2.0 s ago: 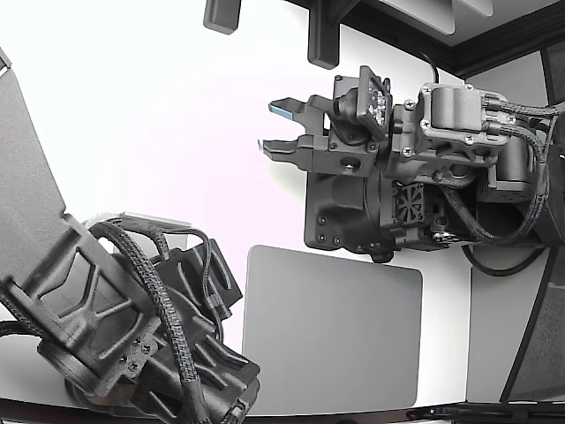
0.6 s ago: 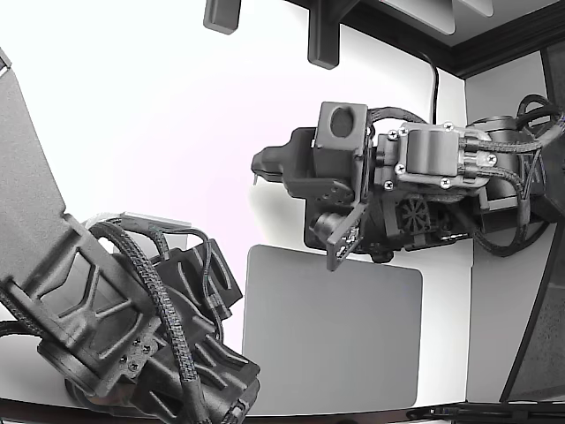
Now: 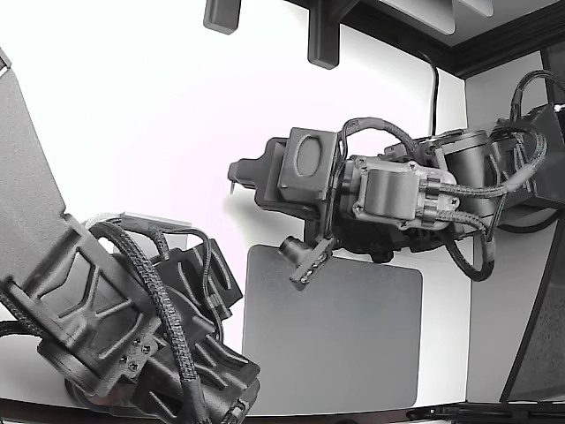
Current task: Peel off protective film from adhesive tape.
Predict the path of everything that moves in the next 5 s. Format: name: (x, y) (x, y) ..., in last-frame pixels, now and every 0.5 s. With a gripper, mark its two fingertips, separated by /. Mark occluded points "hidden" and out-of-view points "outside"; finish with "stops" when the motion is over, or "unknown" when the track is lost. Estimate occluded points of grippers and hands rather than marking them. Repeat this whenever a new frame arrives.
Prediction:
right gripper: (230, 170)/(230, 177) (212, 189)/(212, 195) (205, 202)/(206, 208) (202, 205)/(203, 210) (200, 207)/(201, 212) (197, 209)/(199, 215) stops

